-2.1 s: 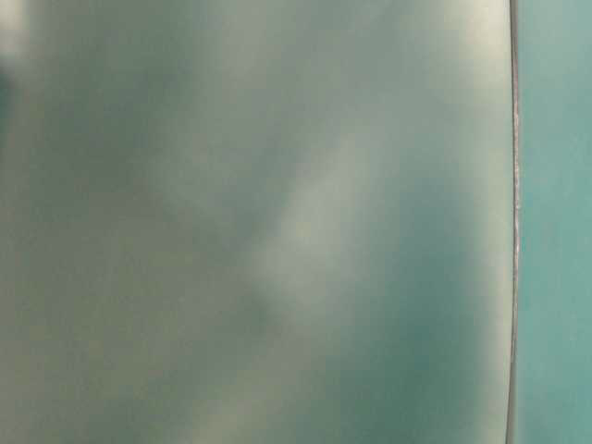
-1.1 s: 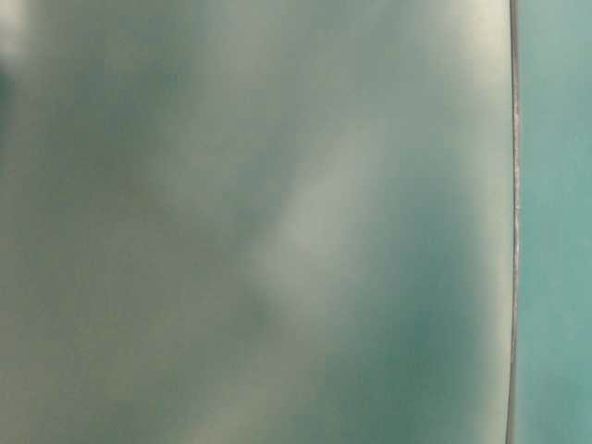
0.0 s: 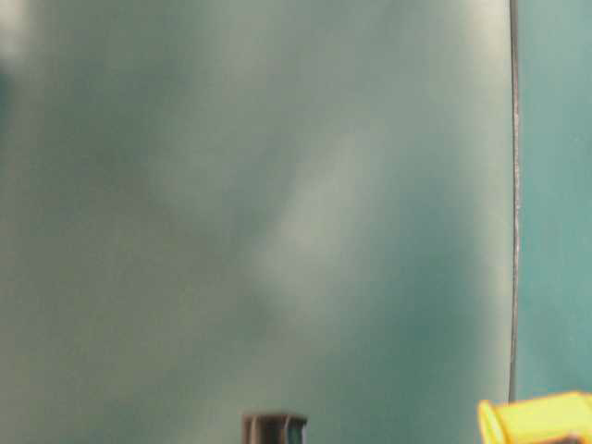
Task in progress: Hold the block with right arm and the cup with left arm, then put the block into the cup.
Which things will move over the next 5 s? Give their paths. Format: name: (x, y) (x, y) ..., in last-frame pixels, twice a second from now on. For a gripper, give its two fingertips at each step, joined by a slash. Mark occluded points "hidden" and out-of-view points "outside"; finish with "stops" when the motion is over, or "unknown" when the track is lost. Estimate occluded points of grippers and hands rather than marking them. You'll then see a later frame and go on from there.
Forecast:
orange block: hidden (524, 21) (407, 129) (333, 178) (374, 188) (376, 188) hidden hidden hidden hidden hidden
yellow cup: (546, 438) (548, 319) (530, 226) (516, 185) (515, 181) stops
left gripper: outside outside (418, 122)/(393, 135) (344, 171)/(326, 179) (386, 181)/(366, 189) (388, 180)/(369, 191) (392, 177)/(377, 195) (392, 177)/(377, 195) (393, 176)/(378, 195) stops
right gripper: (583, 440)/(564, 442) (590, 318)/(569, 324) (581, 217)/(551, 230) (569, 174)/(539, 190) (567, 169)/(536, 186) stops

